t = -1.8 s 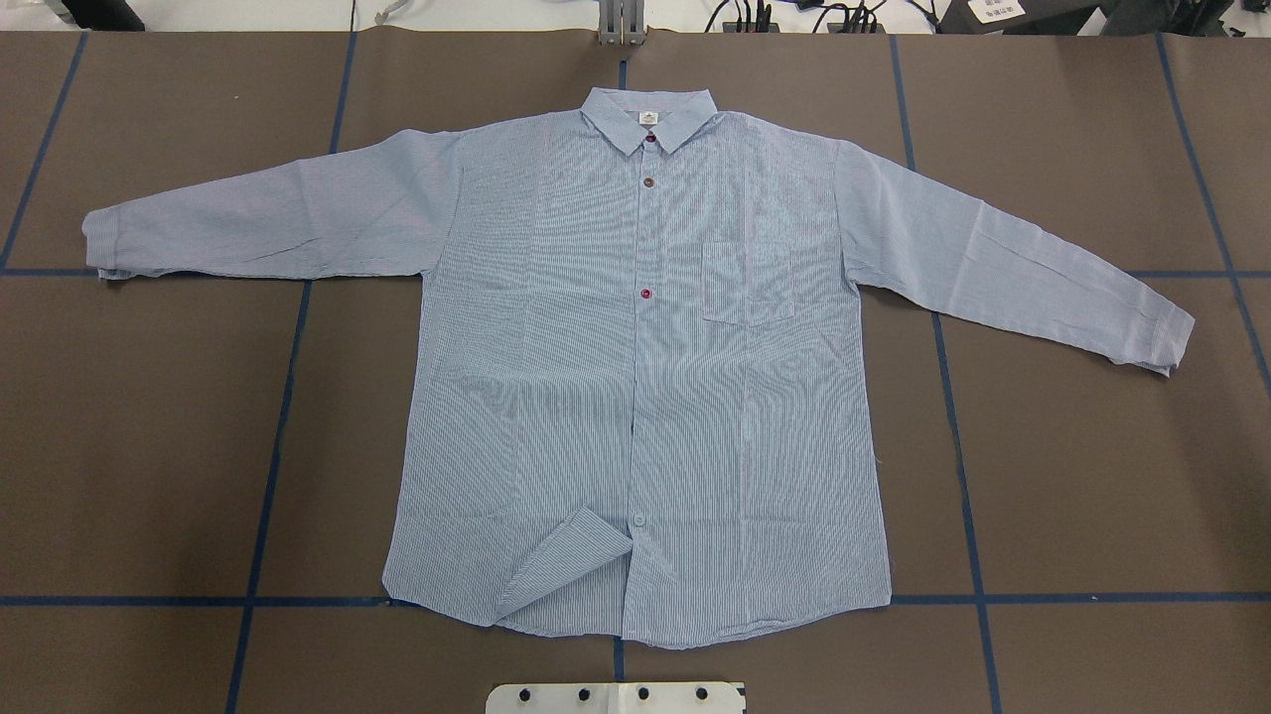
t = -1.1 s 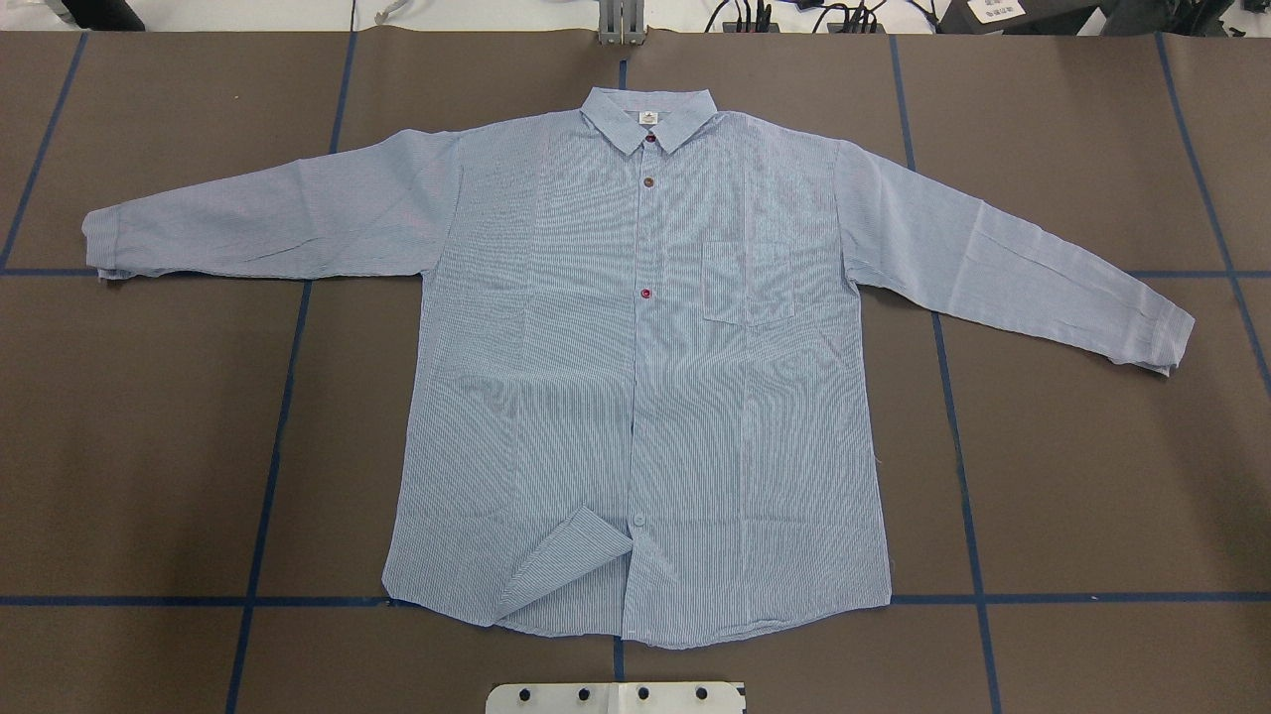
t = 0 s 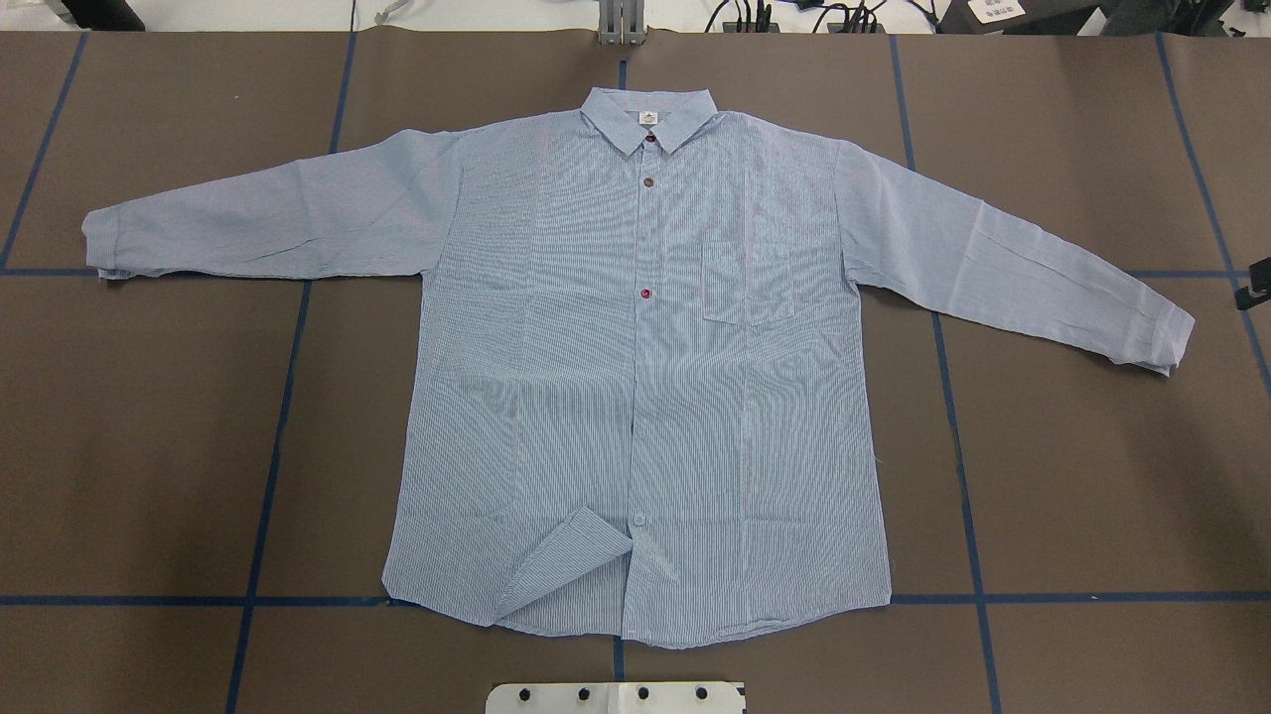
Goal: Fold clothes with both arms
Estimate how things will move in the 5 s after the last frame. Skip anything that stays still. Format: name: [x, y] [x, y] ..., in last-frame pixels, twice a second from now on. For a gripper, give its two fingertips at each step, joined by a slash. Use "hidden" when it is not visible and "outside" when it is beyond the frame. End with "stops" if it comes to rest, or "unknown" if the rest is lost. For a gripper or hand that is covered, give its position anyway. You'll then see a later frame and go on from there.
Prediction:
light blue striped shirt: [639, 357] [639, 357] [639, 357] [639, 357] [639, 357] [627, 358] [613, 360] [604, 362] stops
robot's right gripper: [1247, 304]/outside [1155, 310]/[1218, 337] [1141, 332]/[1200, 362] [1151, 348]/[1188, 369] [1161, 349]/[1162, 350] [1079, 298]/[1079, 298] [856, 214]/[856, 214] [714, 178]/[715, 178] [620, 182]/[621, 182] [575, 197]/[575, 198] [547, 195]/[551, 196]

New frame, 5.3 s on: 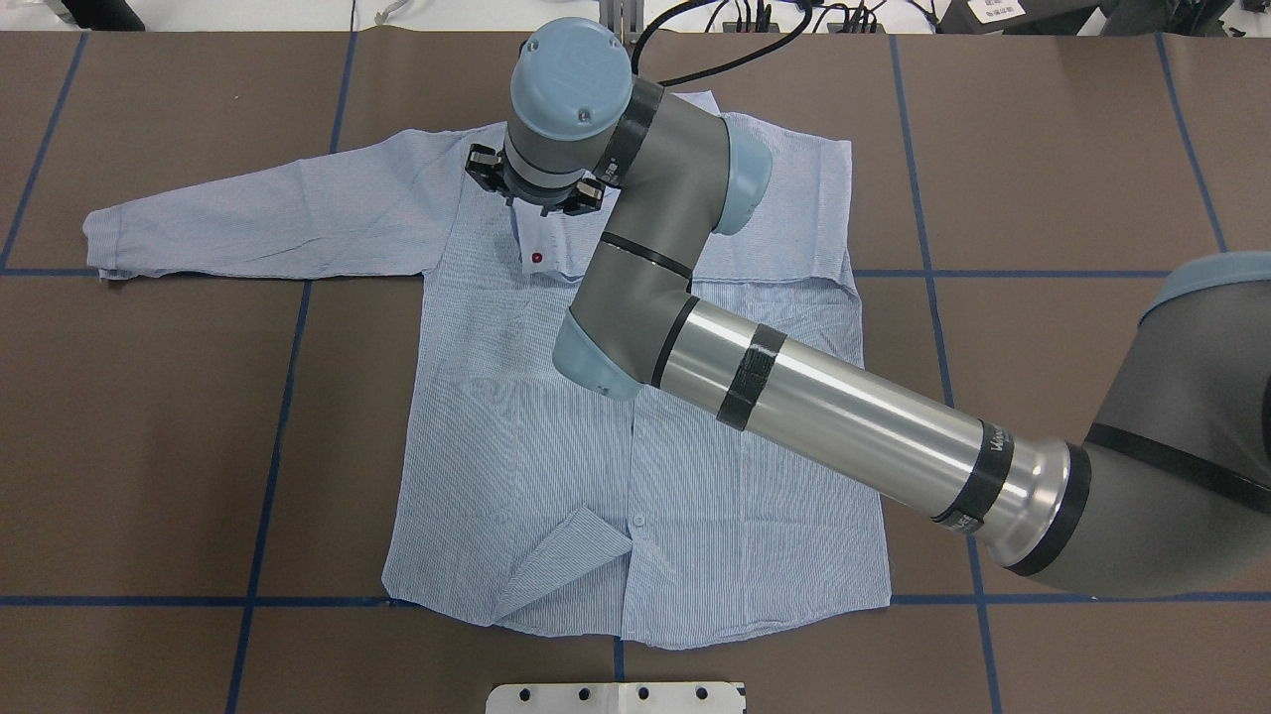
light blue striped shirt: [596, 365] [596, 365] [596, 365] [596, 365] [596, 365] [596, 365] [597, 365] [610, 367] [626, 371] [638, 376] [643, 378]
robot's left gripper: outside outside/[14, 211] [48, 214]/[111, 225] [58, 242]/[119, 245] [68, 254]/[115, 256] [78, 255]/[117, 257] [110, 250]/[110, 250] [205, 158]/[205, 158] [444, 183]/[444, 183] [638, 210]/[638, 210] [697, 234]/[697, 234]
robot's right gripper: [514, 200]/[541, 209] [452, 193]/[524, 232] [623, 190]/[686, 227] [747, 180]/[810, 215] [802, 178]/[866, 211] [811, 177]/[875, 210] [810, 176]/[875, 209] [838, 170]/[904, 199] [946, 173]/[1017, 194] [1025, 173]/[1099, 189] [1028, 170]/[1101, 186]

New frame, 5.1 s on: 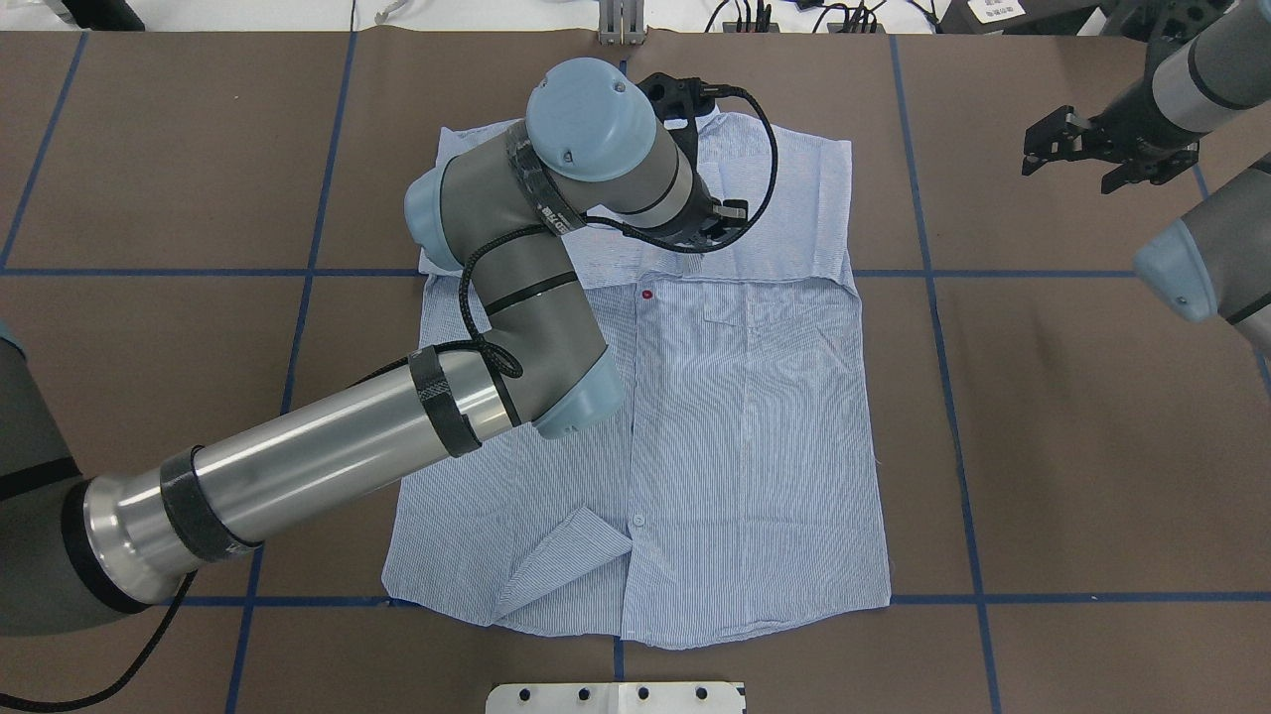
robot's left gripper: [704, 240]/[704, 240] [725, 263]/[725, 263] [743, 276]/[744, 276] [757, 289]/[757, 289] [761, 296]/[782, 295] [761, 287]/[823, 282] [661, 281]/[725, 274] [575, 237]/[638, 226] [565, 229]/[629, 217] stops
robot's right gripper: [1027, 170]/[1101, 186] [1027, 169]/[1101, 185] [1027, 168]/[1100, 185] [1026, 168]/[1100, 184] [1029, 168]/[1103, 185] [1021, 178]/[1095, 196] [939, 261]/[1009, 299] [859, 402]/[917, 458] [854, 496]/[906, 555] [860, 544]/[907, 598] [860, 560]/[905, 611]

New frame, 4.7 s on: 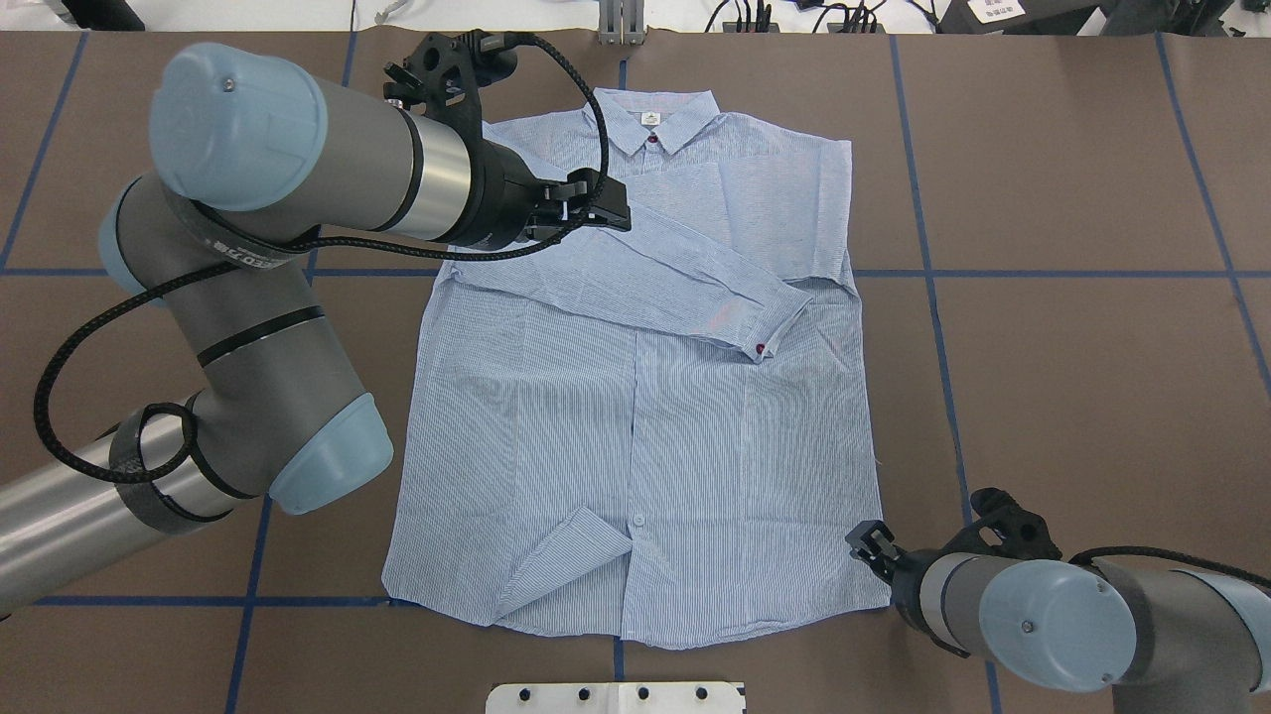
robot's left gripper: [561, 231]/[625, 219] [559, 233]/[623, 221] [557, 232]/[621, 220] [549, 234]/[613, 223] [461, 289]/[525, 277] [398, 444]/[467, 426] [383, 534]/[452, 512] [365, 554]/[429, 533] [359, 558]/[414, 540] [367, 564]/[415, 549] [373, 573]/[415, 559]
robot's right gripper: [859, 551]/[906, 604] [860, 564]/[904, 613] [862, 573]/[898, 613] [873, 589]/[883, 600] [878, 595]/[879, 597] stops

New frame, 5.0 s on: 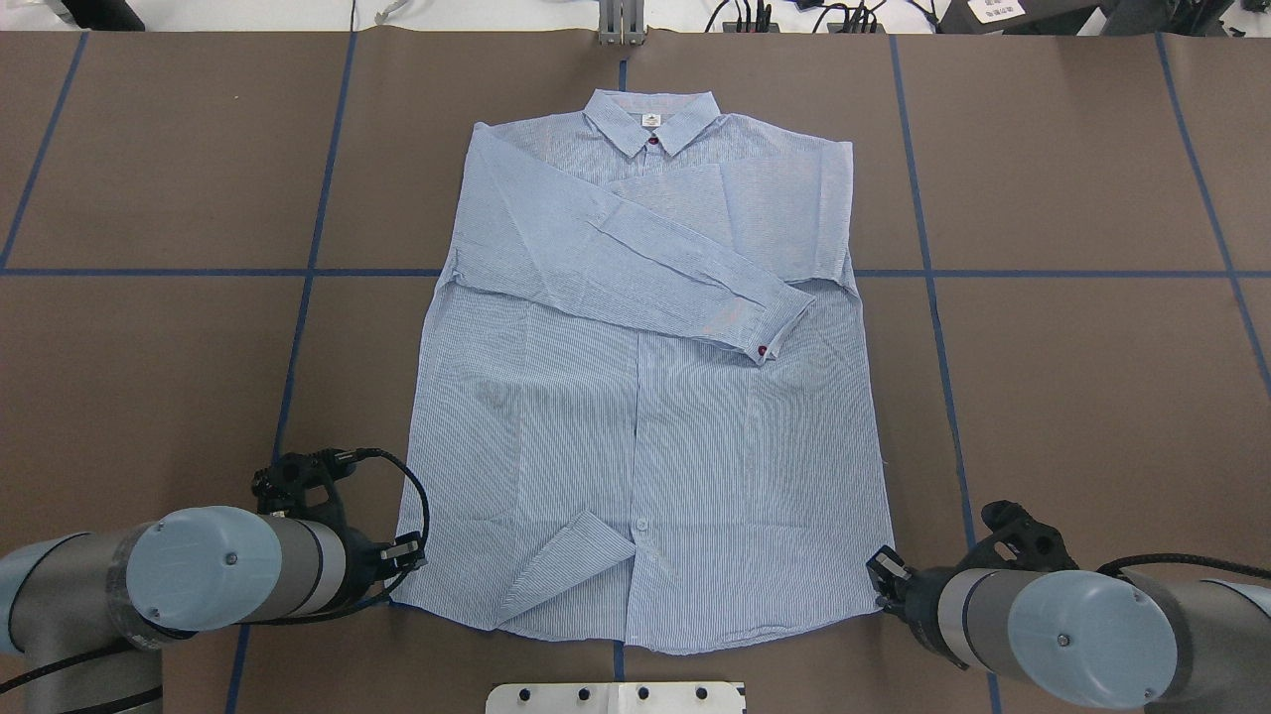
light blue striped shirt: [647, 385] [647, 385] [647, 385] [647, 385] [647, 385] [647, 388] [646, 397] [642, 397] [642, 340] [645, 290] [640, 267]
robot's left gripper: [373, 572]/[415, 558] [387, 583]/[417, 573] [400, 581]/[403, 580] [384, 586]/[417, 576] [385, 587]/[414, 578] [399, 582]/[400, 582] [396, 598]/[397, 598] [376, 558]/[376, 558] [372, 445]/[372, 445] [374, 343]/[374, 343] [384, 234]/[384, 234]
robot's right gripper: [886, 599]/[887, 600] [886, 597]/[887, 598] [886, 594]/[887, 596] [886, 594]/[887, 595] [886, 593]/[887, 594] [884, 592]/[885, 593] [897, 584]/[898, 585] [908, 513]/[909, 514] [902, 407]/[903, 408] [908, 312]/[908, 314] [874, 229]/[874, 230]

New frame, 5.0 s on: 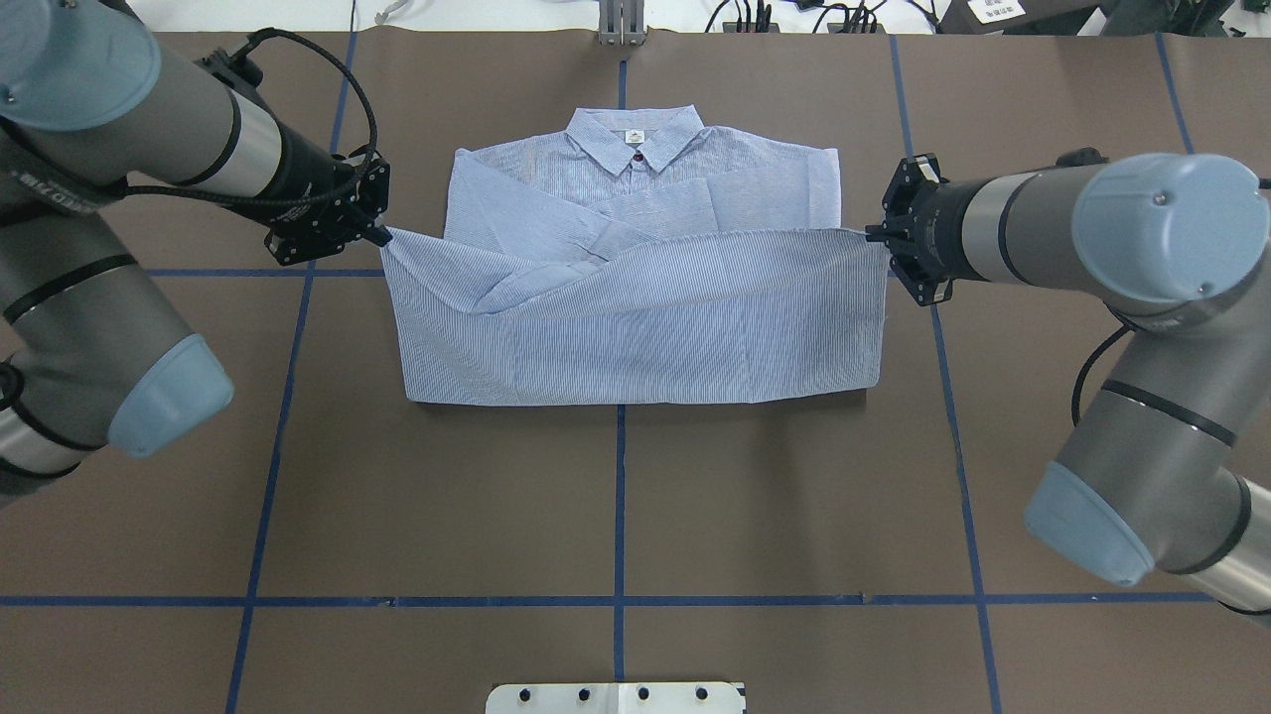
light blue striped shirt: [639, 268] [641, 255] [643, 249] [645, 242] [640, 232] stops
robot's left gripper: [383, 238]/[384, 238] [407, 177]/[407, 176] [437, 150]/[437, 149] [444, 126]/[444, 125] [435, 111]/[436, 111] [427, 114]/[430, 112] [418, 118]/[436, 103] [391, 114]/[415, 99] [379, 114]/[407, 96] stops
robot's right gripper: [875, 232]/[875, 234] [870, 166]/[870, 168] [851, 157]/[851, 159] [839, 148]/[840, 149] [852, 139]/[853, 140] [854, 146]/[855, 148] [838, 122]/[852, 163] [825, 110]/[848, 177] [841, 171]/[868, 240] [853, 266]/[886, 333] [841, 296]/[873, 354]

